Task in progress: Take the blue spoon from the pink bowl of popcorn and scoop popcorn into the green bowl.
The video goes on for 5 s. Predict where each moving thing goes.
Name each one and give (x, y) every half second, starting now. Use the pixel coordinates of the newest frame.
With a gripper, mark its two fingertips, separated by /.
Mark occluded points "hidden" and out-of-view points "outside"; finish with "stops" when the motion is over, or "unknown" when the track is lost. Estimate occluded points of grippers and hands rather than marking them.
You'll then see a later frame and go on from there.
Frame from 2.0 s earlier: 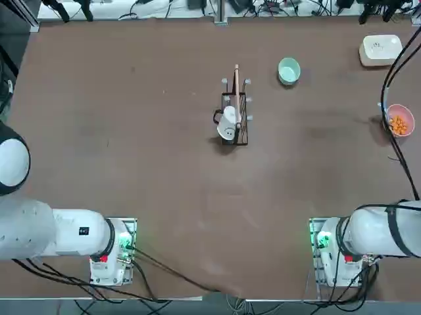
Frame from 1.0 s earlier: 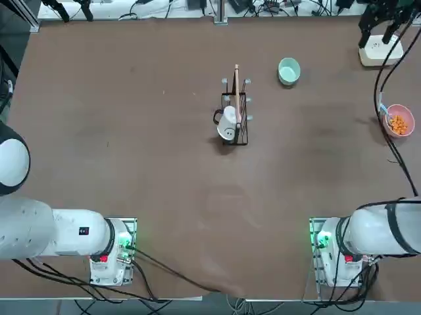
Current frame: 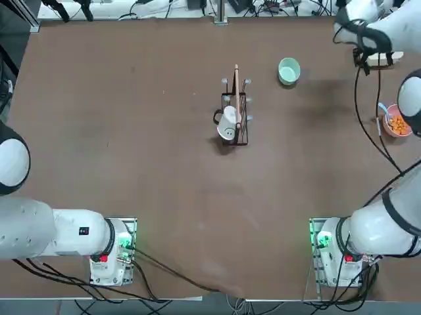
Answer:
right gripper: (367, 75)/(391, 65) (364, 91)/(385, 82) (369, 98)/(388, 90) (372, 104)/(389, 96) (374, 107)/(390, 99) (376, 109)/(390, 101) (378, 110)/(385, 105) (380, 110)/(384, 107) (381, 111)/(384, 108) (378, 109)/(382, 106) (373, 104)/(377, 100)

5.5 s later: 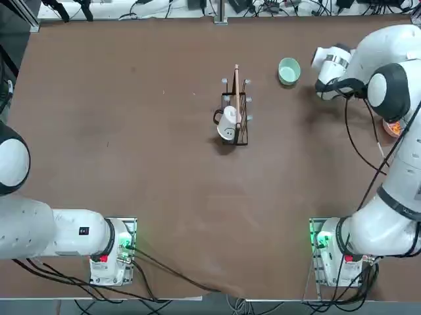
blue spoon: hidden hidden hidden hidden hidden hidden hidden (286, 60) (302, 54) (348, 67) hidden
right gripper: (368, 98)/(372, 95) (349, 76)/(353, 73) (330, 54)/(333, 52) (310, 43)/(314, 40) (298, 47)/(301, 44) (289, 53)/(293, 51) (286, 51)/(290, 50) (285, 48)/(289, 47) (303, 42)/(308, 41) (347, 54)/(353, 53) (370, 72)/(375, 70)

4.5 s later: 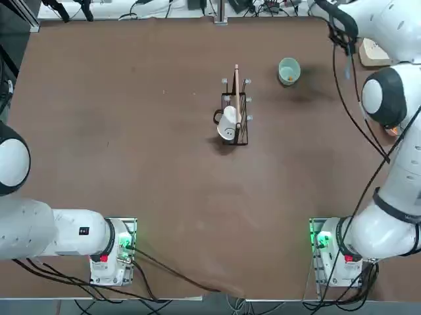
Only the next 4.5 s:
blue spoon: (348, 67) hidden hidden hidden (391, 117) (387, 118) stops
right gripper: (347, 54)/(353, 53) (370, 72)/(375, 70) (387, 88)/(392, 85) (388, 101)/(395, 97) (387, 112)/(401, 106) (370, 103)/(391, 97) (348, 85)/(369, 84) (333, 62)/(354, 64) (322, 45)/(343, 50) outside

